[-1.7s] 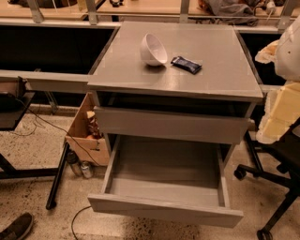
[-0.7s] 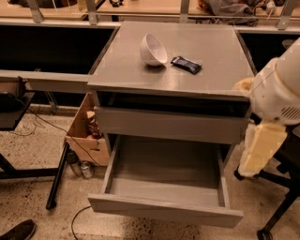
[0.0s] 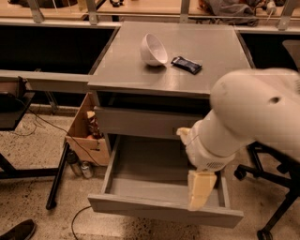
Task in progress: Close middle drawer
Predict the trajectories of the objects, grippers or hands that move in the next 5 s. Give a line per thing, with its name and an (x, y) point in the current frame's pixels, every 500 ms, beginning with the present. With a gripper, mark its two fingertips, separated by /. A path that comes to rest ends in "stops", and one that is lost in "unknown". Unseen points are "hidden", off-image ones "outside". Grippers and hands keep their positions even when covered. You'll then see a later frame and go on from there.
robot gripper: (178, 132)/(195, 208) (155, 150)/(173, 218) (146, 159)/(165, 224) (143, 164)/(162, 226) (139, 169)/(156, 227) (136, 174)/(151, 228) (131, 181)/(143, 230) (126, 187)/(134, 229) (127, 187)/(131, 223) (126, 186)/(128, 217) (124, 183)/(126, 213)

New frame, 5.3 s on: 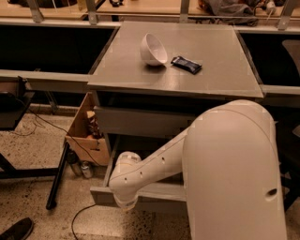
grey wooden drawer: (166, 173) (167, 169) (167, 167) (167, 163) (167, 161) (167, 160) (167, 158) (167, 157) (167, 156) (168, 153) (168, 151)
robot gripper: (123, 181)/(126, 210) (124, 177)/(129, 205) (125, 173)/(130, 201) (127, 170)/(132, 197) (127, 166)/(133, 193) (129, 163)/(134, 187) (131, 160)/(135, 182) (132, 158)/(135, 178) (133, 155)/(134, 173) (135, 153)/(133, 168) (136, 150)/(133, 162)

